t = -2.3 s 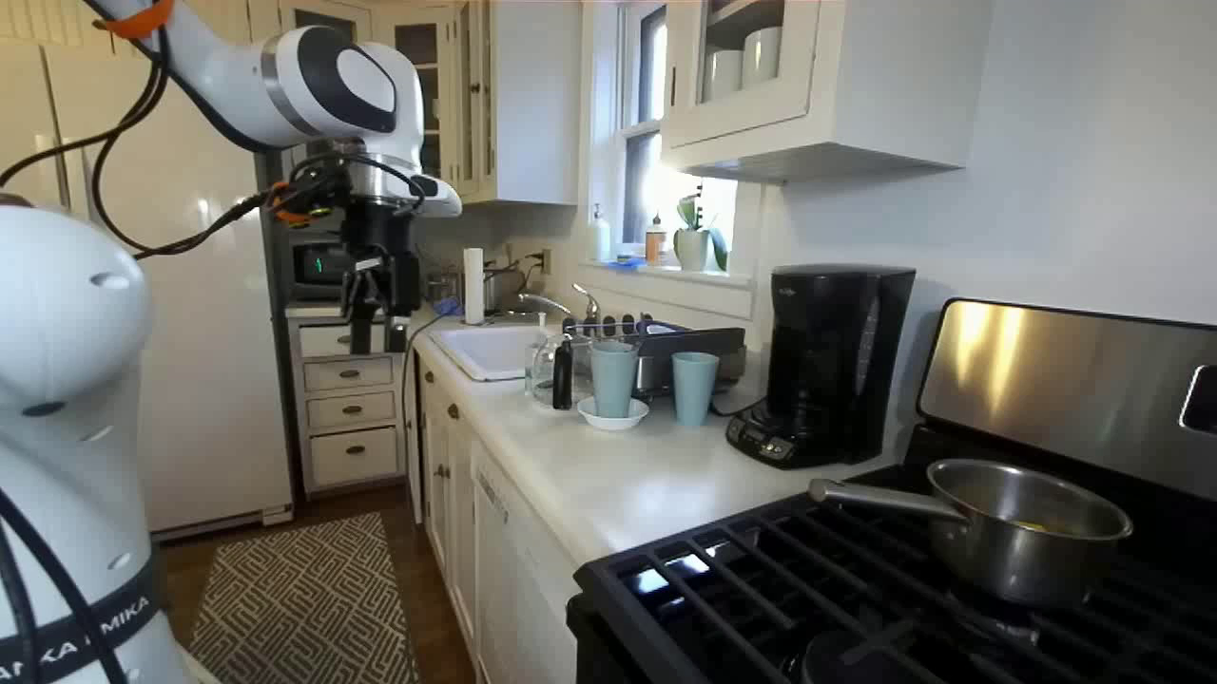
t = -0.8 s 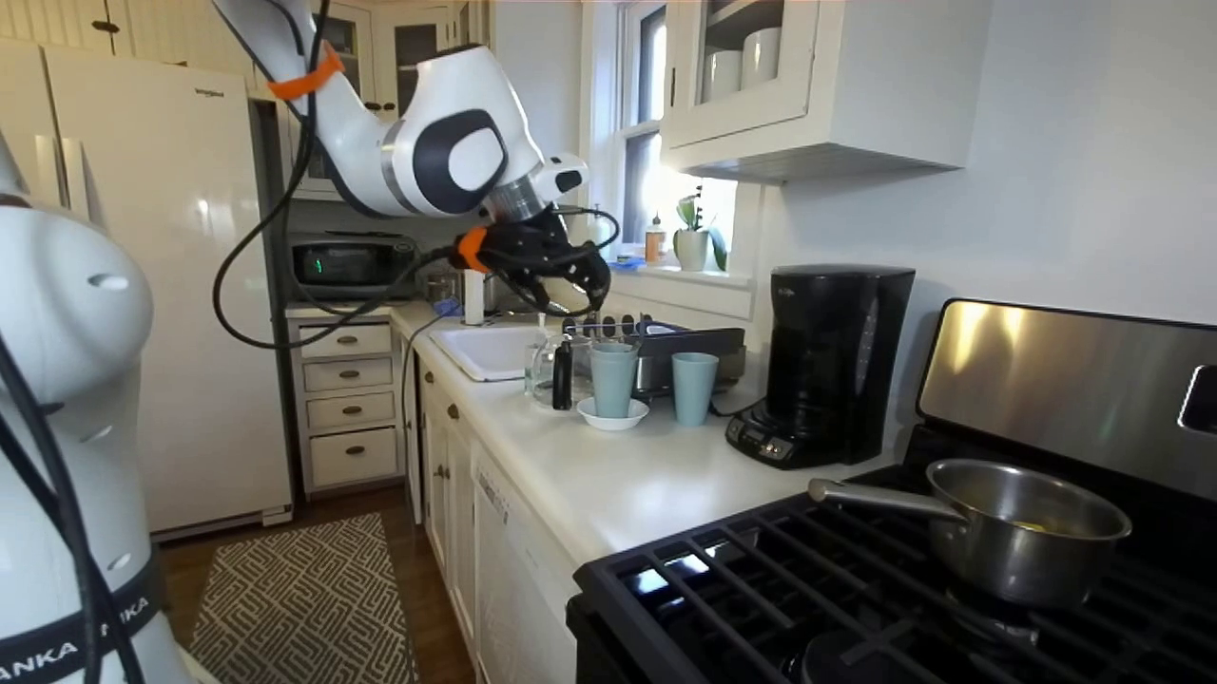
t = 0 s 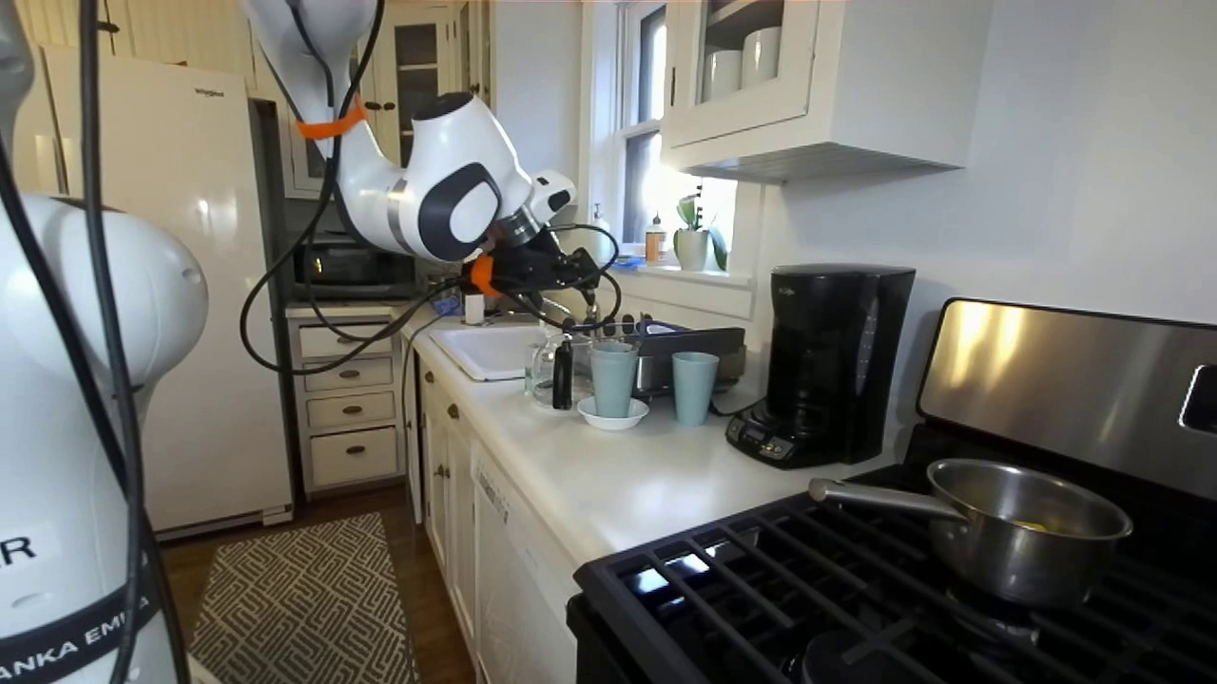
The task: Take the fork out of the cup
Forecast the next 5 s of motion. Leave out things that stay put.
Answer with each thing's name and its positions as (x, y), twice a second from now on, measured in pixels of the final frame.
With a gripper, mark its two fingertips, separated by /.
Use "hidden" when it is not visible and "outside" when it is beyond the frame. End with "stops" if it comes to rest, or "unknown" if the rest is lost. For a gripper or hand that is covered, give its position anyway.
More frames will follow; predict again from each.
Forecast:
gripper: (588, 300)/(541, 303) (564, 290)/(514, 291) (600, 316)/(547, 311) (644, 327)/(593, 320) (653, 323)/(605, 317) (656, 323)/(610, 318) (657, 333)/(626, 329) (647, 331)/(642, 330) (645, 325)/(644, 325) (644, 305)/(642, 305) (648, 296)/(647, 296)

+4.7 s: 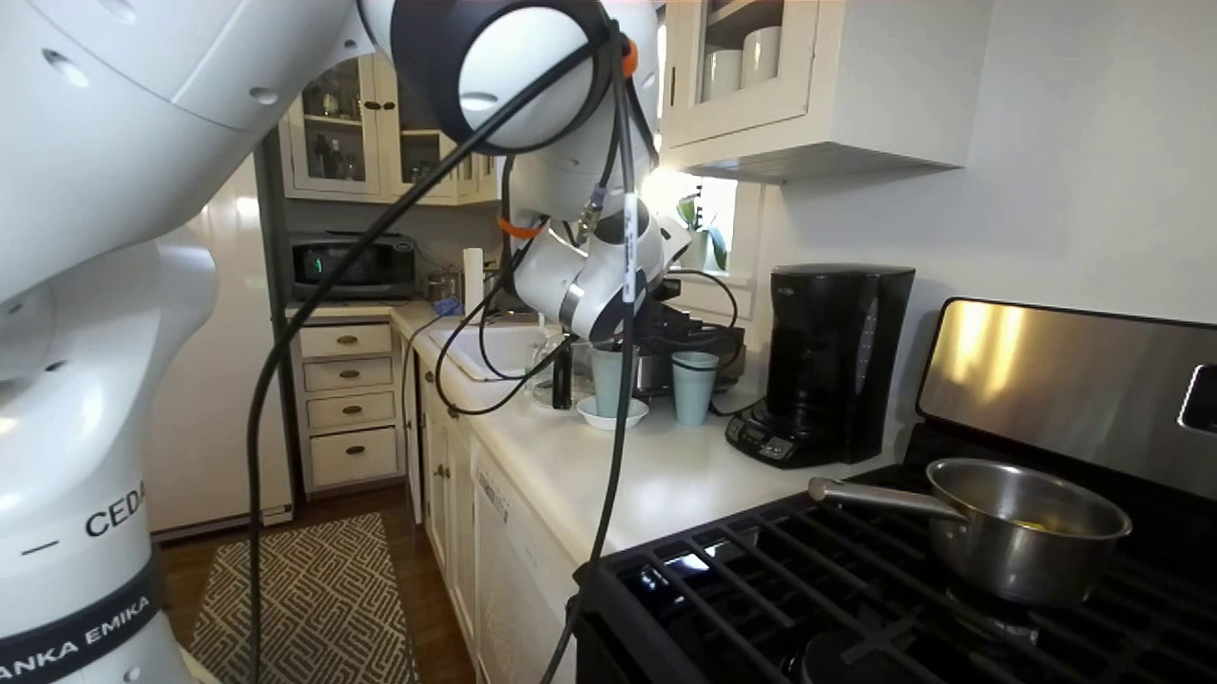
gripper: (645, 301)/(644, 301) (651, 290)/(650, 290) (662, 262)/(660, 262) (670, 249)/(669, 248) (682, 298)/(680, 297) (696, 368)/(695, 367) (693, 377)/(691, 376) (695, 382)/(695, 381) (704, 382)/(703, 381) (706, 390)/(705, 389) (717, 403)/(699, 388)

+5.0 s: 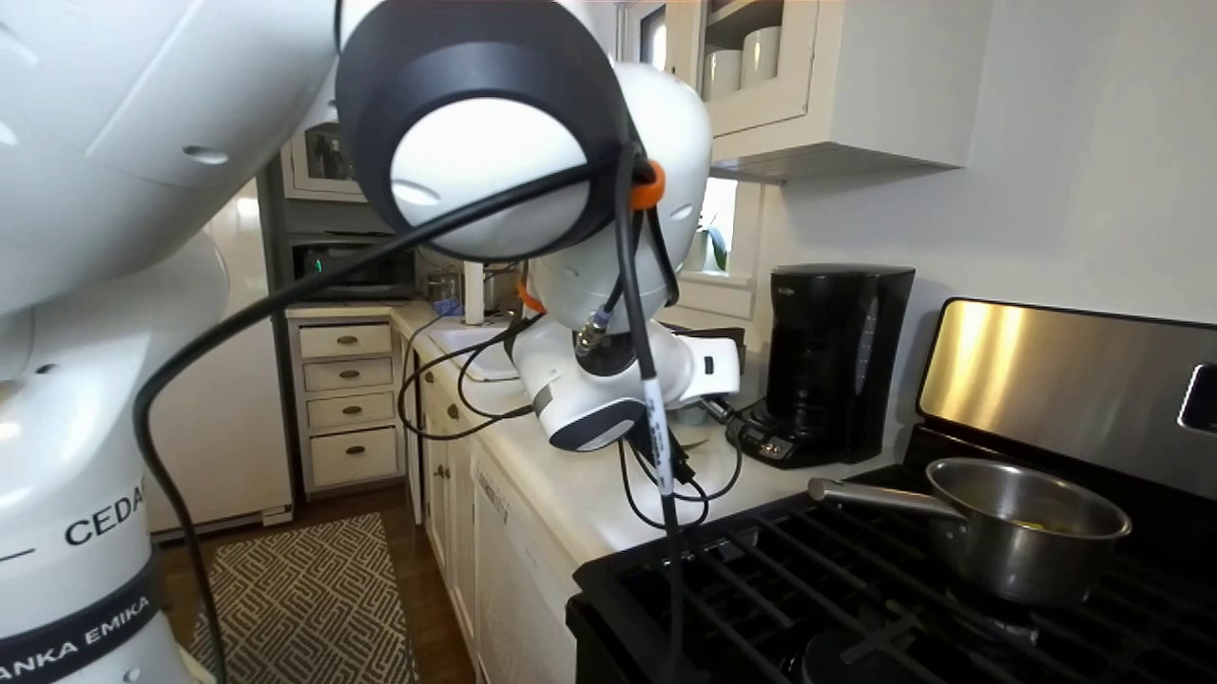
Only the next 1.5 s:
gripper: (717, 403)/(699, 388) (721, 413)/(693, 388) (731, 410)/(689, 375) (712, 369)/(664, 344)

